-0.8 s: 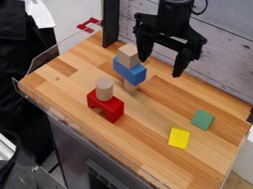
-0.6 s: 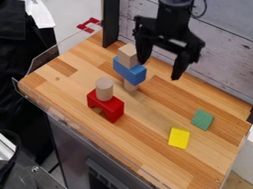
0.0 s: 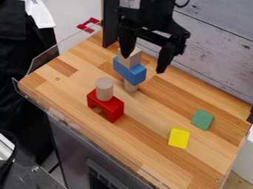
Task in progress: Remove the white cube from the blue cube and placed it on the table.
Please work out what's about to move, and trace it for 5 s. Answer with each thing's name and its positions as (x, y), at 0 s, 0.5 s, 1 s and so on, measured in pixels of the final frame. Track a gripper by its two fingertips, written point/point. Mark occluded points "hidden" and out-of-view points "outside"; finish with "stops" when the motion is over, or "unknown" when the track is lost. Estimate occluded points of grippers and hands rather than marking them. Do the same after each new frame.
natural wooden cube: (130, 56) (130, 56) (130, 56) (130, 56) (130, 56) (129, 55) (128, 55) (127, 54) (137, 50) (147, 54) (151, 94)
black robot gripper: (125, 58)/(159, 73) (108, 50)/(142, 64) (100, 42)/(133, 55) (107, 33)/(137, 45) (114, 32)/(141, 44) (114, 39)/(139, 51) (113, 47)/(136, 57) (112, 55)/(132, 63) (120, 52)/(142, 61) (131, 57)/(154, 67) (136, 97)/(158, 106)

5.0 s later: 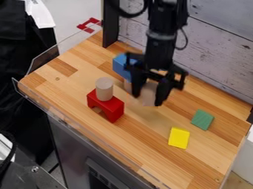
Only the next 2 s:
natural wooden cube: (151, 94) (157, 110) (159, 114) stops
black robot gripper: (136, 97)/(158, 106) (143, 112)/(164, 122) (144, 117)/(165, 127) (137, 89)/(166, 102) (133, 72)/(166, 87)

